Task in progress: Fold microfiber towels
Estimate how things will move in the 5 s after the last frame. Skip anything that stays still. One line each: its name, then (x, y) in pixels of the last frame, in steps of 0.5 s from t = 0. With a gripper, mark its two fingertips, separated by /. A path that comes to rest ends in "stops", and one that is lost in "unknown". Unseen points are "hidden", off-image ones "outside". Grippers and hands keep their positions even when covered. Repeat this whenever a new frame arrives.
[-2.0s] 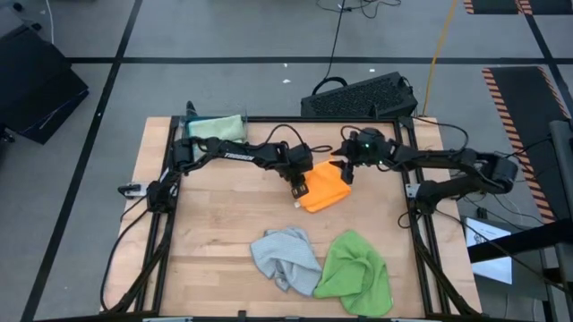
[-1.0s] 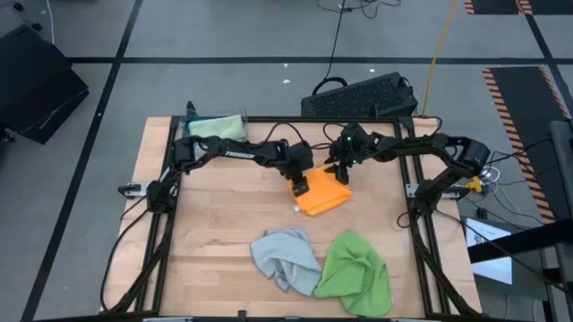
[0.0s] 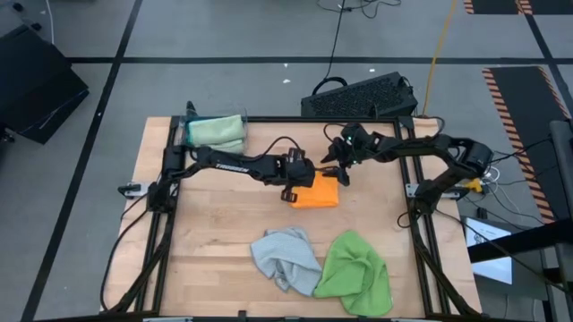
orange microfiber towel: (314, 189) (313, 190) (309, 191) (307, 189) (308, 189) (307, 187) (308, 192) (310, 192) (300, 186) (290, 180) (252, 150)
robot's left gripper: (301, 174)/(301, 175) (302, 173)/(302, 174) (298, 169)/(299, 179) (294, 167)/(294, 180) (292, 179)/(292, 180) (289, 177)/(289, 178) (292, 185)/(292, 185) (306, 174)/(308, 190) (311, 176)/(312, 192) (293, 174)/(293, 175) (247, 137)/(247, 138)
robot's right gripper: (321, 175)/(321, 163) (323, 178)/(322, 175) (322, 177)/(322, 177) (321, 176)/(321, 176) (317, 176)/(317, 175) (317, 173)/(317, 173) (319, 180)/(319, 180) (319, 180)/(319, 179) (318, 179)/(318, 178) (315, 177)/(314, 175) (312, 175)/(312, 166)

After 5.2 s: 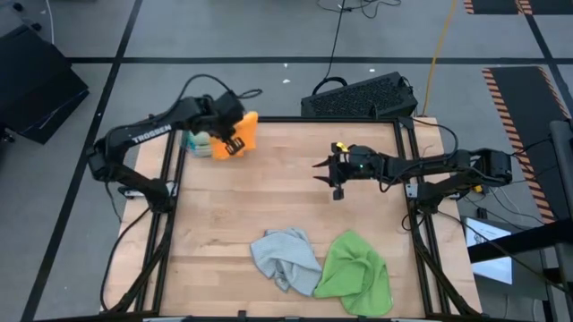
orange microfiber towel: (233, 135) (226, 133) (220, 129) (217, 127) (216, 126) (216, 126) (216, 127) (217, 127) (218, 128) stops
robot's left gripper: (231, 132)/(231, 132) (218, 125)/(218, 126) (212, 122)/(212, 122) (214, 118)/(215, 120) (204, 110)/(210, 118) (205, 105)/(211, 111) (214, 127)/(215, 127) (218, 123)/(218, 123) (232, 119)/(232, 119) (234, 121)/(234, 121) (215, 135)/(215, 135)

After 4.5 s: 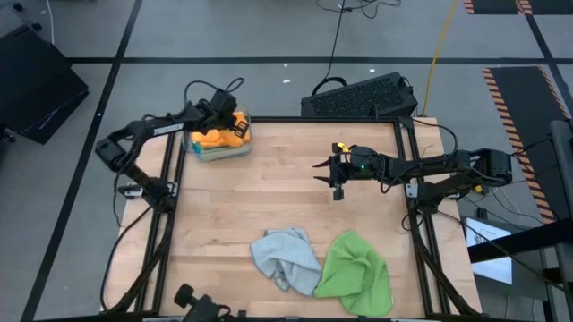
robot's left gripper: (234, 121)/(234, 121) (215, 135)/(215, 135) (214, 141)/(214, 141) (228, 153)/(228, 154) (214, 170)/(214, 170) (200, 159)/(201, 159) (188, 150)/(189, 150) (218, 161)/(218, 161) (266, 224)/(266, 225) (299, 261)/(300, 277) (311, 288)/(311, 303)
robot's right gripper: (313, 176)/(313, 167) (313, 175)/(313, 167) (313, 175)/(313, 167) (313, 175)/(313, 167) (313, 175)/(313, 167) (313, 175)/(313, 167) (313, 176)/(313, 167) (316, 194)/(316, 186) (320, 213)/(320, 205) (323, 220)/(323, 211) (326, 234)/(326, 225)

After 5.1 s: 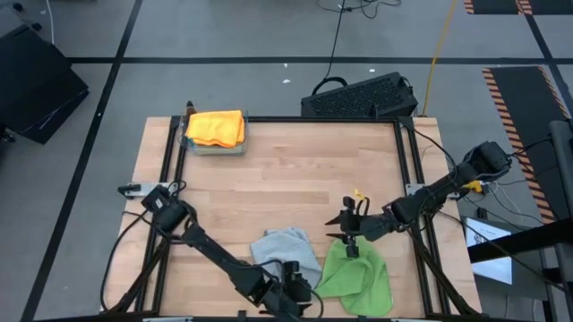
grey microfiber towel: (287, 259) (287, 258) (286, 254) (287, 250) (290, 246) (293, 242) (295, 237) (297, 239) (308, 229) (311, 225) (310, 223)
robot's left gripper: (310, 288)/(311, 304) (305, 281)/(306, 295) (297, 273)/(297, 275) (296, 248)/(296, 249) (309, 231)/(309, 231) (319, 218)/(319, 218) (291, 196)/(291, 196) (314, 207)/(314, 208) (333, 197)/(334, 197) (330, 199)/(330, 199) (316, 191)/(316, 192)
robot's right gripper: (326, 234)/(326, 225) (325, 233)/(325, 224) (323, 231)/(323, 222) (324, 235)/(323, 225) (320, 240)/(320, 228) (310, 229)/(311, 217) (322, 231)/(321, 230) (332, 218)/(332, 218) (332, 215)/(331, 211) (329, 208)/(328, 197) (331, 219)/(330, 206)

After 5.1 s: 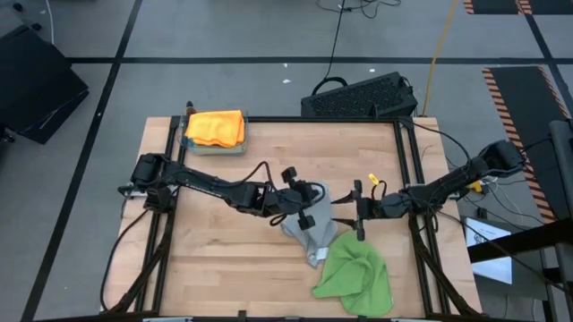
robot's left gripper: (318, 192)/(319, 193) (337, 207)/(337, 208) (334, 209)/(334, 209) (326, 203)/(326, 203) (323, 199)/(323, 200) (326, 181)/(326, 182) (328, 183)/(328, 183) (323, 199)/(323, 199) (326, 206)/(326, 206) (327, 205)/(327, 206) (321, 203)/(326, 218)
robot's right gripper: (331, 218)/(331, 204) (330, 218)/(329, 203) (331, 220)/(330, 217) (333, 212)/(333, 212) (333, 215)/(333, 212) (330, 214)/(332, 204) (324, 224)/(326, 211) (330, 214)/(331, 199) (328, 213)/(329, 198) (327, 204)/(327, 203) (335, 190)/(335, 189)

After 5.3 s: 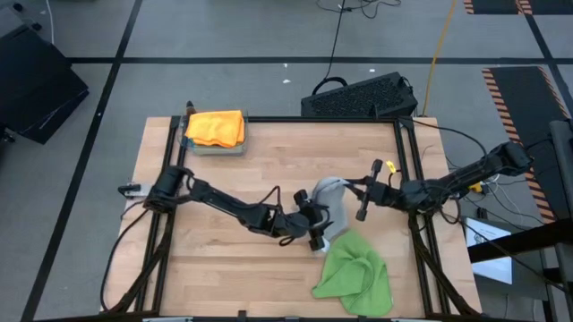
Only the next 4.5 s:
grey microfiber towel: (326, 214) (327, 205) (338, 192) (338, 192) (337, 192) (324, 201) (316, 206) stops
robot's left gripper: (328, 208)/(333, 222) (323, 202)/(328, 212) (311, 206)/(318, 218) (304, 195)/(310, 207) (307, 208)/(307, 209) (297, 212)/(297, 213) (288, 211)/(288, 211) stops
robot's right gripper: (340, 181)/(340, 181) (346, 175)/(346, 175) (354, 165)/(354, 165) (355, 165)/(355, 164) (354, 166)/(354, 166) (344, 195)/(346, 187) (341, 208)/(342, 199) (331, 202)/(332, 192) (326, 199)/(327, 190) (324, 190)/(324, 190)

